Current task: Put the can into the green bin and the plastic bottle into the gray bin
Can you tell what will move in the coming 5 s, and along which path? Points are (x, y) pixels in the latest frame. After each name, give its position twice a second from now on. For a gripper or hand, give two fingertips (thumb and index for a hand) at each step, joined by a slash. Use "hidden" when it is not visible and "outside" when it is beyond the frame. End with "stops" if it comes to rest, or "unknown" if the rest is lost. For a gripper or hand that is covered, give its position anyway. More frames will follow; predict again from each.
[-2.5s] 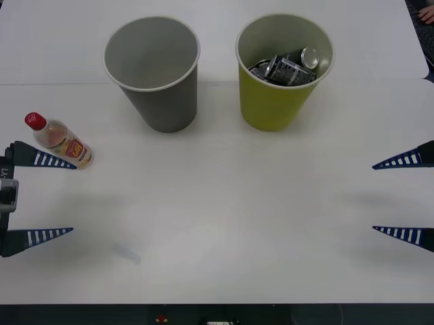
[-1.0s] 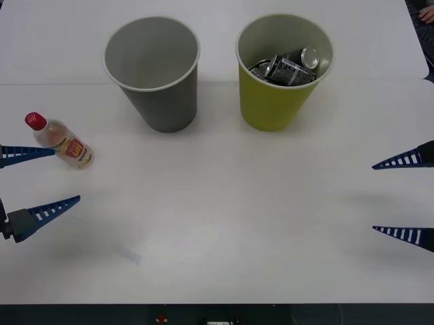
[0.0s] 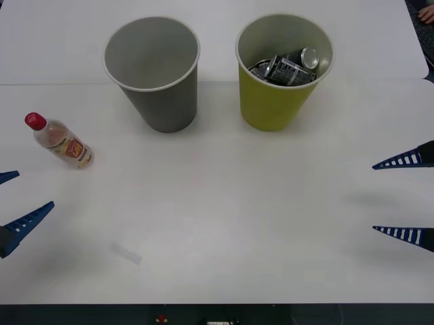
plastic bottle with red cap: (63, 143) (63, 143) (63, 143) (63, 143) (63, 143) (63, 143) (63, 143) (65, 142) (67, 140) (60, 135) (47, 128)
robot's left gripper: (50, 204)/(17, 176) (32, 208)/outside (33, 194)/outside (48, 185)/(12, 181) (62, 168)/(26, 164) (75, 156)/(41, 154) (87, 143)/(53, 142) (85, 140)/(61, 139) (79, 139)/(71, 139) (81, 136)/(74, 135) (69, 134)/(62, 132)

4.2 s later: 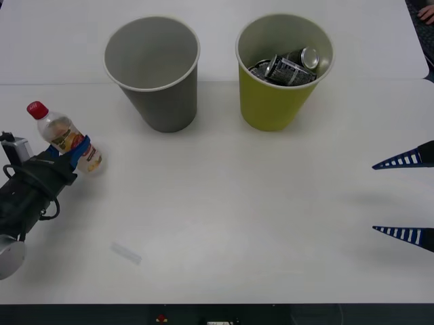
plastic bottle with red cap: (68, 139) (55, 133) (42, 126) (29, 117) (18, 92) (22, 63) (49, 30) (95, 20) (136, 13) (158, 43) (172, 72)
human hand: (419, 11)/(417, 16) (419, 11)/(417, 16) (419, 11)/(418, 16) (420, 11)/(418, 16) (427, 7)/(426, 12) (426, 7)/(424, 10) (426, 6)/(424, 9) stops
robot's left gripper: (81, 137)/(73, 136) (75, 136)/(68, 135) (64, 133)/(58, 130) (46, 122)/(41, 119) (33, 98)/(28, 94) (32, 69)/(27, 65) (67, 43)/(60, 39) (113, 25)/(106, 21) (143, 18)/(135, 13) (157, 26)/(132, 8) (136, 36)/(105, 11)

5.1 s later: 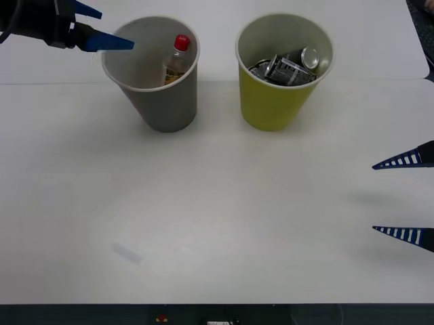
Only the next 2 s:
human hand: (427, 2)/(424, 7) (418, 4)/(417, 13) (417, 6)/(416, 15) stops
robot's left gripper: (125, 43)/(96, 16) (80, 84)/(58, 46) (51, 132)/(37, 83) (30, 176)/(22, 121) (17, 208)/(14, 148)

